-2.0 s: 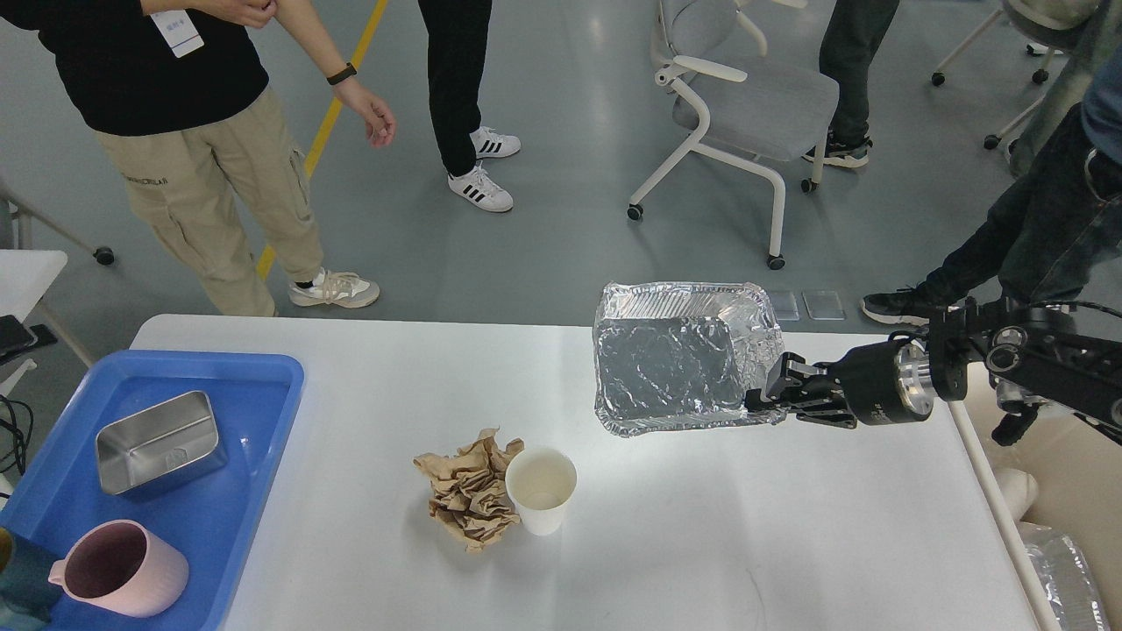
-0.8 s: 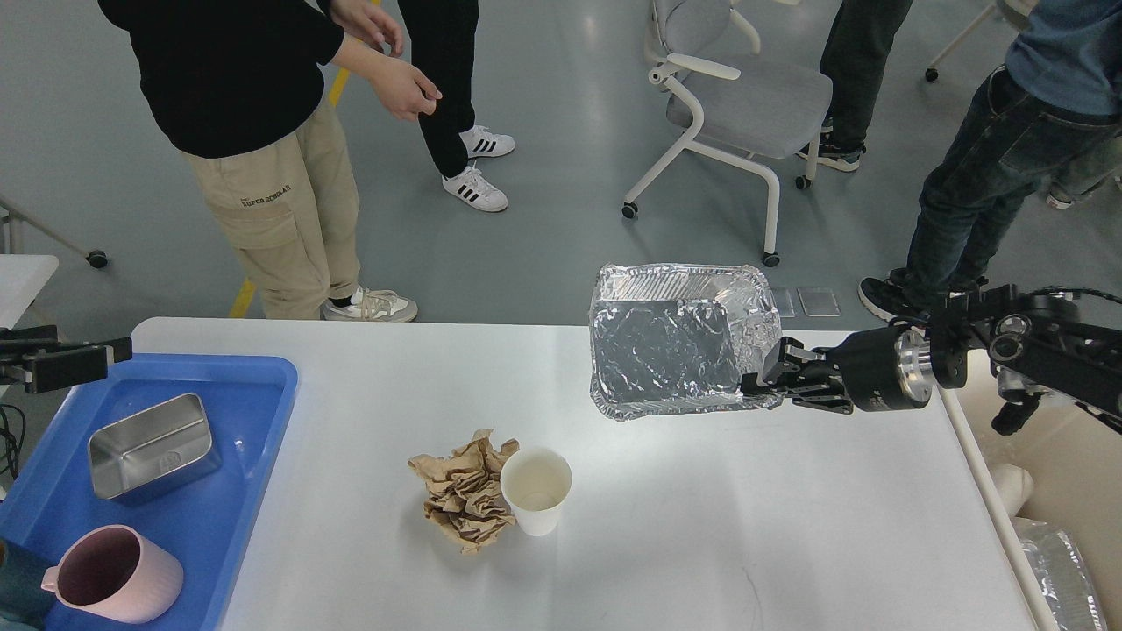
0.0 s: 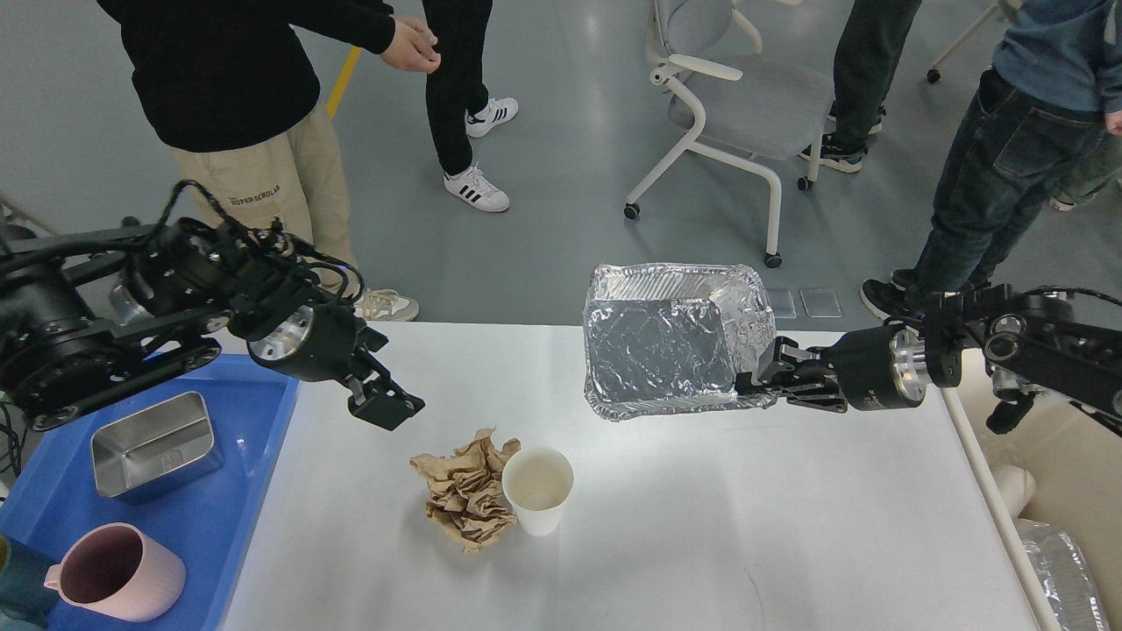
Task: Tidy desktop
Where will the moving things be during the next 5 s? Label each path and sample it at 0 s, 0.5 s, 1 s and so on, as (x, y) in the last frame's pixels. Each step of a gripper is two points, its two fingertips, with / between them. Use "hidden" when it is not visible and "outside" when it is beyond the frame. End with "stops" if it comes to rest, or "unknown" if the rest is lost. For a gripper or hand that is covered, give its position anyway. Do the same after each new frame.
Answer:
aluminum foil tray: (678, 340) (679, 332) (683, 329) (689, 335) (691, 335) (698, 338) (708, 346) (710, 351) (698, 356) (689, 358) (686, 350)
white paper cup: (538, 491) (538, 491) (538, 491) (538, 489) (527, 484) (500, 454) (425, 396) (374, 325) (500, 272) (622, 248) (683, 308)
crumpled brown paper: (466, 491) (466, 491) (466, 491) (465, 492) (450, 496) (438, 492) (441, 481) (454, 475) stops
robot's left gripper: (428, 403)/(396, 344) (548, 476)/(535, 406) (538, 488)/(526, 425) (527, 447)/(525, 437) (526, 452)/(526, 452) (491, 419)/(491, 419) (406, 368)/(406, 367) (320, 265)/(319, 265) (478, 158)/(477, 157) (616, 213)/(615, 210) (688, 282)/(686, 278)
robot's right gripper: (730, 382)/(730, 382) (729, 371)/(729, 371) (734, 372)/(734, 372) (737, 378)/(737, 378) (739, 377)/(739, 377) (748, 383)/(748, 383) (761, 396)/(761, 396) (760, 392)/(760, 392) (745, 395)/(745, 395) stops

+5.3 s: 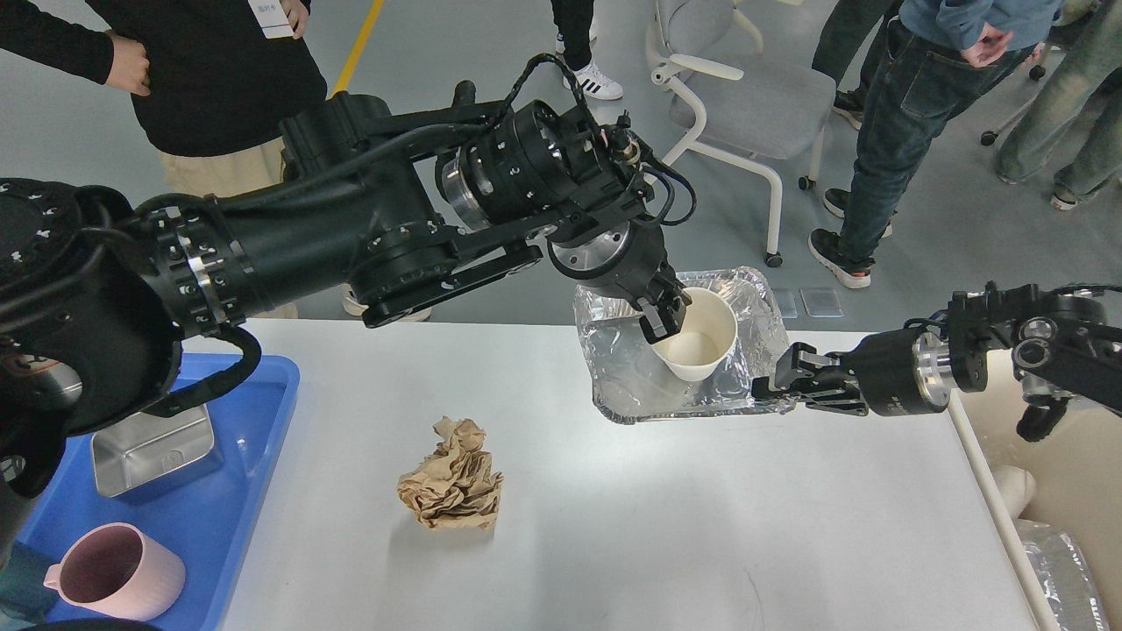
aluminum foil tray: (684, 345) (696, 354) (701, 352) (715, 347) (717, 356) (717, 359) (720, 357) stops
white paper cup: (694, 335) (712, 362) (710, 380) (725, 375) (727, 382) (726, 387) (729, 383) stops
robot's left gripper: (690, 301)/(686, 291) (706, 313)/(676, 248) (682, 243)/(637, 184) (371, 193)/(309, 189) (146, 218)/(123, 271) (40, 303)/outside (54, 323)/(13, 384) (138, 331)/(69, 356) (366, 391)/(308, 368) (471, 458)/(428, 426) (441, 474)/(441, 474)
robot's right gripper: (747, 386)/(747, 386) (750, 389)/(750, 389) (755, 390)/(755, 390) (769, 384)/(769, 384) (772, 392)/(772, 392) (771, 397)/(771, 397) (778, 396)/(778, 396) (775, 389)/(775, 389) stops

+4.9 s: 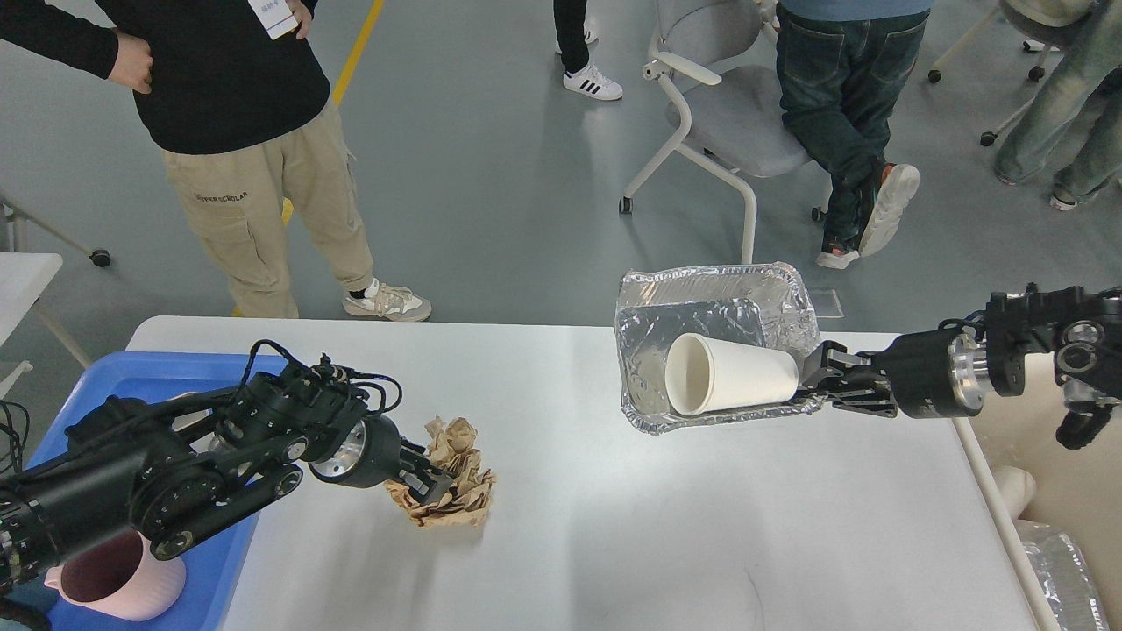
aluminum foil tray: (719, 347) (719, 356) (713, 359) (710, 359) (706, 358) (705, 352) (706, 350) (706, 349) (722, 352) (743, 359) (747, 359)
white paper cup: (728, 375) (727, 384) (722, 387) (720, 387) (716, 385) (714, 380) (715, 377) (717, 374) (731, 378) (750, 388) (754, 389)
crumpled brown paper: (442, 475) (417, 439) (285, 413) (349, 266) (464, 192) (626, 193) (686, 237) (746, 281) (778, 297) (799, 312) (803, 315)
robot's left gripper: (439, 465)/(439, 465) (417, 432)/(417, 432) (264, 398)/(262, 398) (311, 239)/(309, 238) (478, 175)/(475, 174) (655, 164)/(651, 162) (725, 249)/(718, 243) (757, 294)/(699, 248) (733, 228)/(670, 199) (493, 136)/(463, 174) (177, 127)/(241, 196)
robot's right gripper: (771, 384)/(771, 384) (772, 393)/(772, 393) (767, 398)/(767, 398) (764, 398)/(764, 398) (761, 392)/(761, 392) (757, 389)/(757, 389) (755, 384)/(755, 384) (761, 380)/(761, 380) (775, 387)/(775, 387) (796, 401)/(796, 401) (809, 402)/(809, 402)

